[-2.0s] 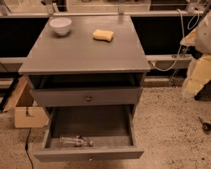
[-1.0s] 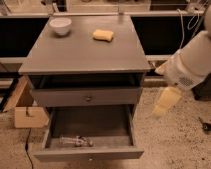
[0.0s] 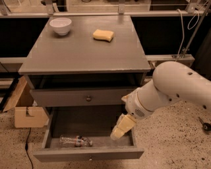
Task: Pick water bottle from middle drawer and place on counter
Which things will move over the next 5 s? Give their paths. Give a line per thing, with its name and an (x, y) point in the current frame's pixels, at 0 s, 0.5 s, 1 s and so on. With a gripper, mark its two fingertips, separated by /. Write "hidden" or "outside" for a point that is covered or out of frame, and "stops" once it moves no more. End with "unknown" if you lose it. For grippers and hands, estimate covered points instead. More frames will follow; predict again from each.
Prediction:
robot gripper with yellow fingers: (113, 138)/(122, 99) (101, 146)/(110, 111) (88, 149)/(99, 117) (78, 147)/(90, 117) (73, 145)/(85, 116) (74, 144)/(84, 116) (76, 141)/(84, 115) (76, 141)/(83, 116) (73, 143)/(81, 118) (71, 145)/(78, 121) (70, 142)/(76, 125)

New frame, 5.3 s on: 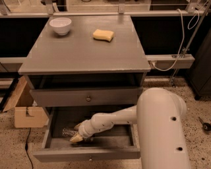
clear plastic water bottle: (77, 135) (78, 136) (78, 136) (82, 135) (85, 134) (87, 133) (85, 122) (84, 106) (87, 93) (89, 71) (89, 52)
robot gripper with yellow fingers: (70, 141)/(75, 128) (71, 140)/(74, 128) (73, 142)/(74, 129) (76, 141)/(77, 128) (79, 140)/(81, 127) (81, 139)/(82, 125) (79, 128)/(80, 114) (78, 114)/(78, 99) (78, 101)/(79, 85) (80, 77)/(82, 62) (81, 57)/(83, 42)

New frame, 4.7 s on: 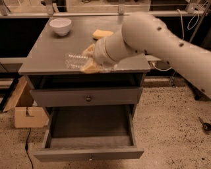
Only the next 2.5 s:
clear plastic water bottle: (90, 63) (88, 48) (88, 42) (90, 40) (91, 42) (91, 44)
robot gripper with yellow fingers: (81, 70)/(82, 54) (80, 53)/(82, 39) (81, 46)/(84, 34) (82, 43)/(87, 33) (82, 46)/(89, 33) (82, 48)/(90, 32)

